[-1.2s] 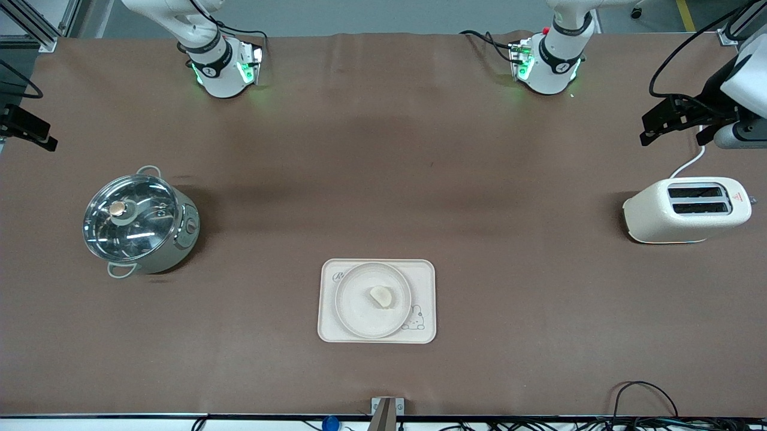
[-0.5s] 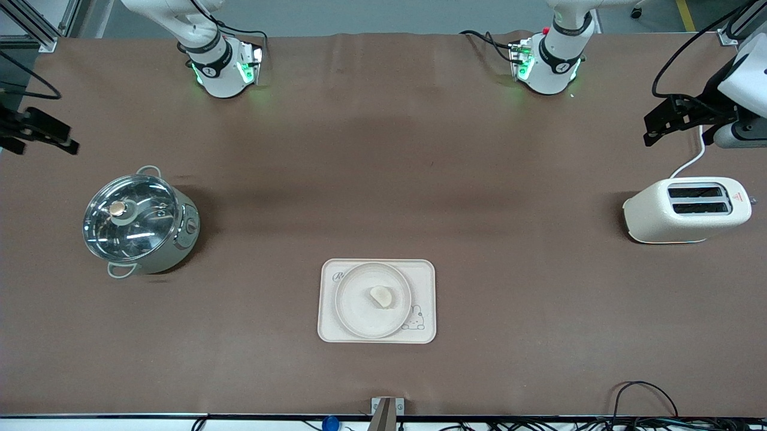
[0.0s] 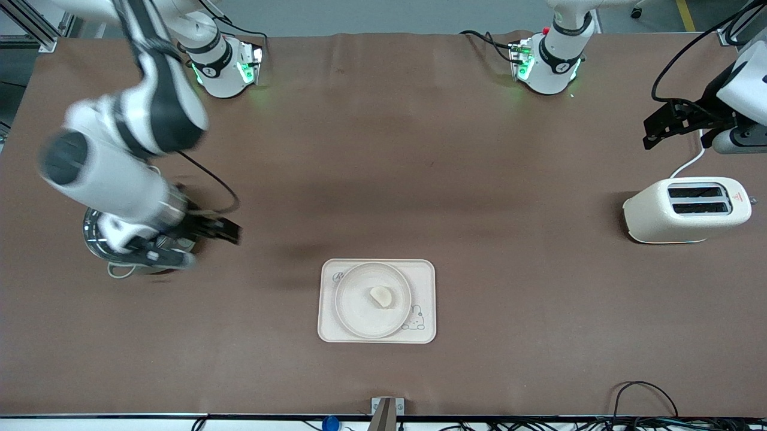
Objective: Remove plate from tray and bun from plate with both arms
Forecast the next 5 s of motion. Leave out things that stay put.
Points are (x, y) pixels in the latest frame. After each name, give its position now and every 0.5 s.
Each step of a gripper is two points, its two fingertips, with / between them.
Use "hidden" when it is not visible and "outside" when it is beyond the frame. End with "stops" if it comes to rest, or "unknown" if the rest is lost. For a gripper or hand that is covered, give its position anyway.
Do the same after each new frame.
round cream plate: (373, 300) (373, 300) (373, 300) (378, 298) (386, 294) (391, 284) (386, 261) (382, 237) (379, 219) stops
small white bun: (381, 296) (381, 296) (381, 296) (387, 294) (396, 292) (401, 283) (396, 260) (391, 236) (387, 218) (387, 218) hidden
robot's left gripper: (647, 145)/(700, 144) (644, 153)/(696, 152) (641, 163)/(692, 161) (641, 163)/(692, 162) (640, 165)/(691, 163) (638, 166)/(688, 164) (626, 169)/(675, 167) (568, 189)/(612, 180) (479, 205)/(516, 191) (414, 219)/(444, 201) (381, 223)/(404, 205)
robot's right gripper: (196, 237)/(234, 239) (292, 273)/(323, 280) (317, 292)/(339, 297) (331, 294)/(345, 297) (340, 298)/(341, 298) (358, 272)/(360, 273) (350, 225)/(351, 225) (344, 216)/(348, 216) (334, 212)/(359, 215) (243, 223)/(275, 229) (121, 205)/(158, 208)

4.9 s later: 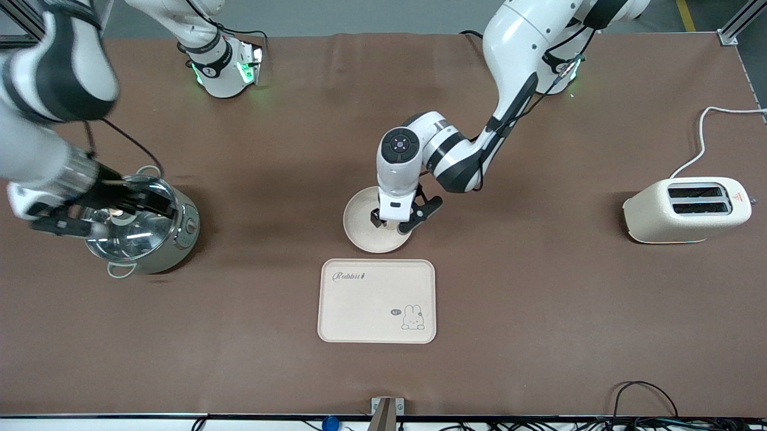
robot's left gripper: (383, 223)/(407, 205) (377, 225)/(395, 211) (383, 225)/(389, 220) (467, 249)/(473, 244) (542, 273)/(547, 265) (534, 281)/(547, 261) (551, 285)/(573, 259) (608, 251)/(646, 231) (660, 191)/(711, 182) (671, 142)/(723, 138) (666, 130)/(720, 130)
robot's right gripper: (138, 211)/(173, 215) (44, 164)/(92, 166) outside/(52, 151) (8, 149)/(60, 152) (16, 148)/(67, 150) stops

